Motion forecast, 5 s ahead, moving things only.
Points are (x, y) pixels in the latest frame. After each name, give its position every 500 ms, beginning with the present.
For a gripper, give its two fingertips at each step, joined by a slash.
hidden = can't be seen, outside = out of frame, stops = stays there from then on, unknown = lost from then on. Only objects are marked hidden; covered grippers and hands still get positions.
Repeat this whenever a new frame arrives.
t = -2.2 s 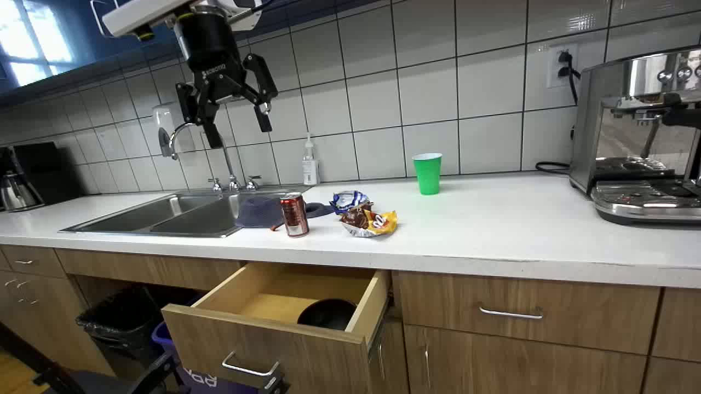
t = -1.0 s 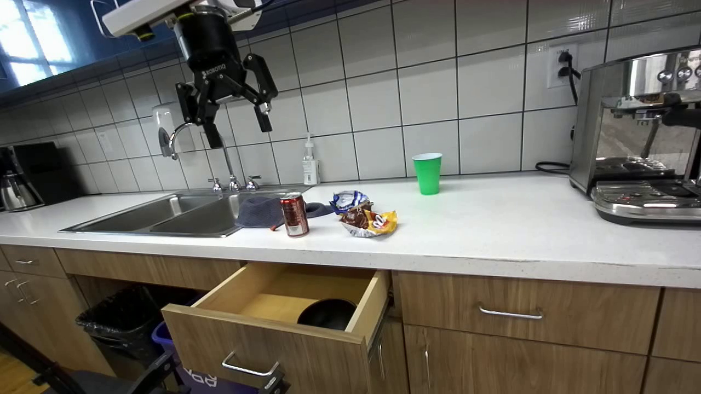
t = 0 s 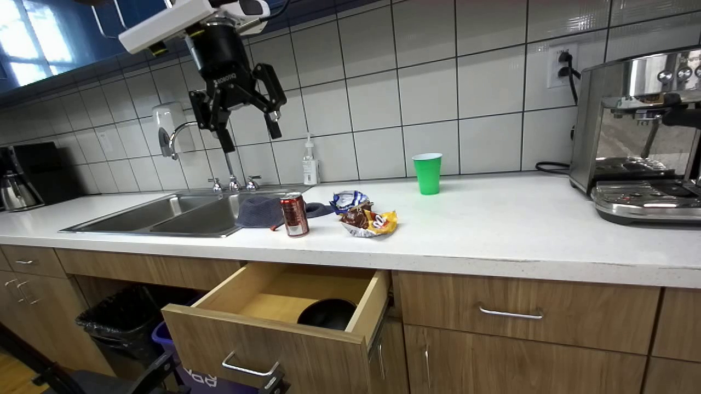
gripper: (278, 138)/(233, 151) (307, 145)/(267, 155) (329, 156)/(295, 161) (346, 167)/(318, 166) (350, 183)/(332, 174) (363, 196)/(352, 183) (367, 208)/(361, 193) (371, 214)/(367, 199) stops

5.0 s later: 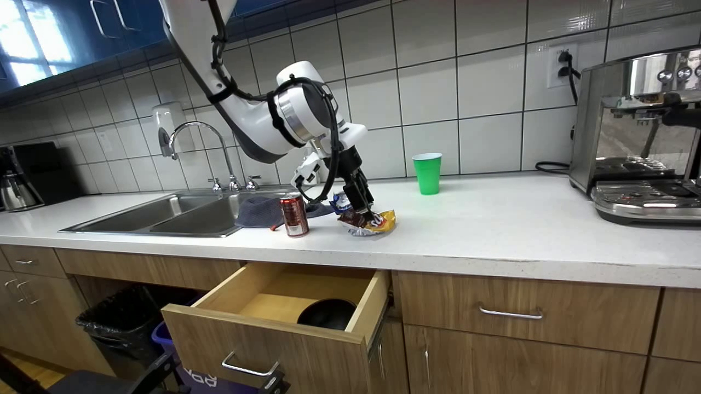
yellow and brown chip bag: (368, 222) (368, 222) (368, 221) (367, 219) (364, 218) (348, 216) (333, 214) (310, 222) (287, 236) (265, 251) (252, 264)
gripper: (372, 219)/(370, 203) (371, 219)/(369, 203) (373, 218)/(372, 211) (371, 215)/(371, 215) (368, 214)/(368, 213) (357, 210)/(357, 210) (335, 209)/(335, 209) (313, 216)/(313, 216) (290, 232)/(290, 232) (269, 244)/(269, 244) (255, 257)/(255, 257)

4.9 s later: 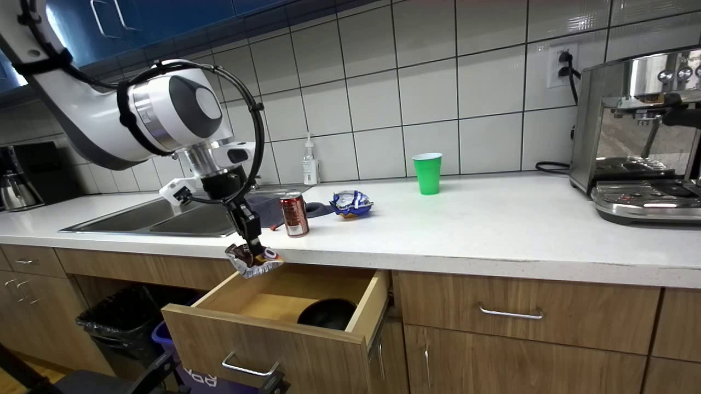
yellow and brown chip bag: (254, 260) (247, 273) (245, 275) (261, 306) (264, 313) stops
gripper: (259, 253)/(258, 253) (251, 266)/(250, 266) (250, 268)/(250, 268) (258, 266)/(248, 263) (264, 253)/(245, 247) (271, 237)/(252, 232) (282, 221)/(262, 217) (291, 206)/(272, 201) (299, 197)/(279, 192) (308, 191)/(289, 187) (324, 187)/(305, 183)

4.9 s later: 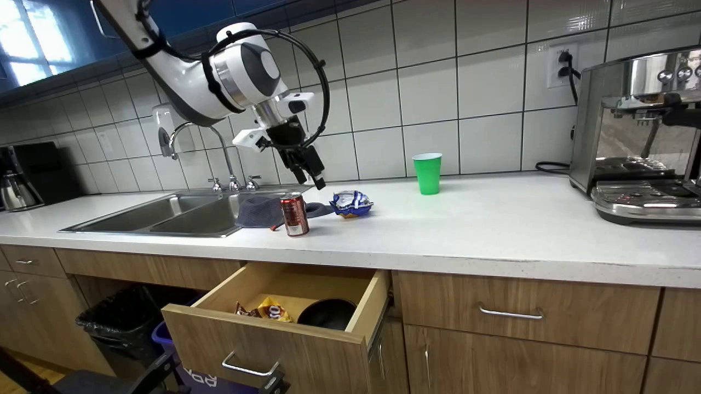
blue chip bag: (350, 204) (350, 204) (350, 204) (350, 204) (350, 204) (350, 204) (350, 204) (350, 203) (348, 201) (342, 197) (335, 199)
gripper: (322, 187)/(303, 183) (338, 185)/(320, 180) (347, 186)/(330, 181) (348, 189)/(334, 183) (352, 192)/(339, 185) (353, 193)/(344, 188) (350, 193)/(349, 193) (348, 195)/(348, 195) (346, 192)/(346, 192) (340, 187)/(340, 187) (333, 187)/(333, 186)

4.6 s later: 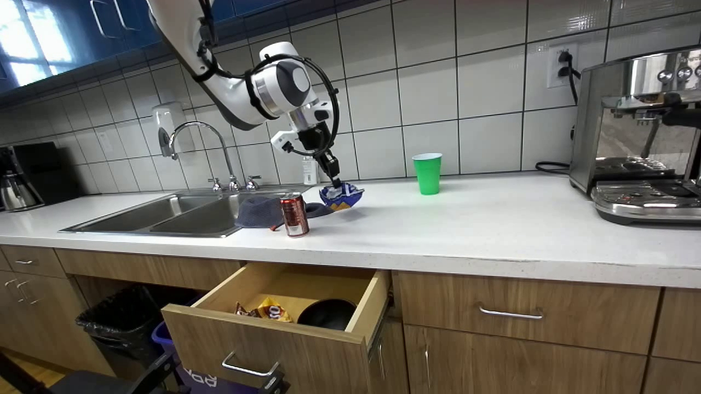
blue chip bag: (341, 196) (333, 199) (324, 205) (304, 221) (284, 238) (270, 251) (258, 264) (269, 282) (283, 300) (296, 302) (303, 302)
gripper: (339, 187)/(339, 187) (332, 187)/(332, 187) (323, 192)/(323, 192) (306, 203)/(306, 203) (281, 223)/(281, 223) (263, 238)/(263, 238) (253, 252)/(253, 252) (253, 258)/(252, 258) (256, 260)/(251, 258) (258, 258)/(245, 253) (255, 262)/(240, 256)

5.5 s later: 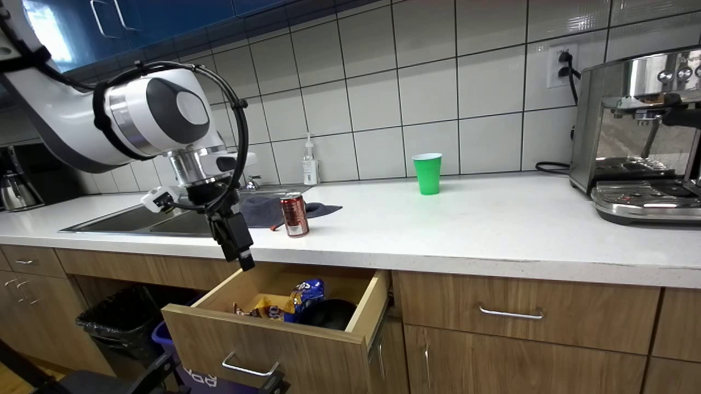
gripper: (250, 267)/(232, 260) (249, 273)/(228, 267) (250, 278)/(225, 275) (250, 289)/(222, 287) (244, 307)/(214, 305) (241, 322)/(210, 321) (238, 333)/(207, 332) (248, 340)/(217, 337) (263, 340)/(232, 337) (268, 337)/(239, 332) (272, 335)/(244, 330)

